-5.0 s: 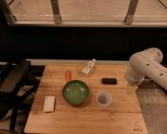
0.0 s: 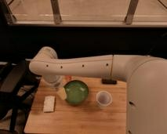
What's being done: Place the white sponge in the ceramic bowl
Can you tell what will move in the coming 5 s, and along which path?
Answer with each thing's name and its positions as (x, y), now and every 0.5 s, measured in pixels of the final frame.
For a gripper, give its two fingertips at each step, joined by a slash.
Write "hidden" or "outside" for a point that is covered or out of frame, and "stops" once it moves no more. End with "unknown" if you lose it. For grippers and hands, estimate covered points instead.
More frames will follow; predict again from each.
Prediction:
robot's right gripper: (65, 100)/(56, 88) (66, 98)/(51, 92) (63, 100)/(49, 94) (61, 102)/(47, 97) (59, 104)/(45, 100) (58, 106)/(44, 102) (57, 106)/(42, 102) (56, 105)/(41, 105) (55, 106)/(40, 106) (56, 107)/(41, 106) (55, 106)/(43, 106)

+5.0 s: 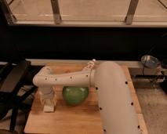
white sponge: (49, 104) (52, 102) (54, 101) (56, 99) (58, 97) (60, 95) (63, 94) (65, 92) (67, 90) stops
robot's right gripper: (55, 106)/(43, 106) (54, 104)/(44, 104) (52, 100)/(48, 100) (57, 94)/(54, 93) (63, 92)/(59, 92) (67, 91)/(64, 90) (68, 91)/(65, 90) (68, 91)/(65, 90) (68, 91)/(65, 90) (69, 91)/(65, 90) (71, 92)/(63, 89)

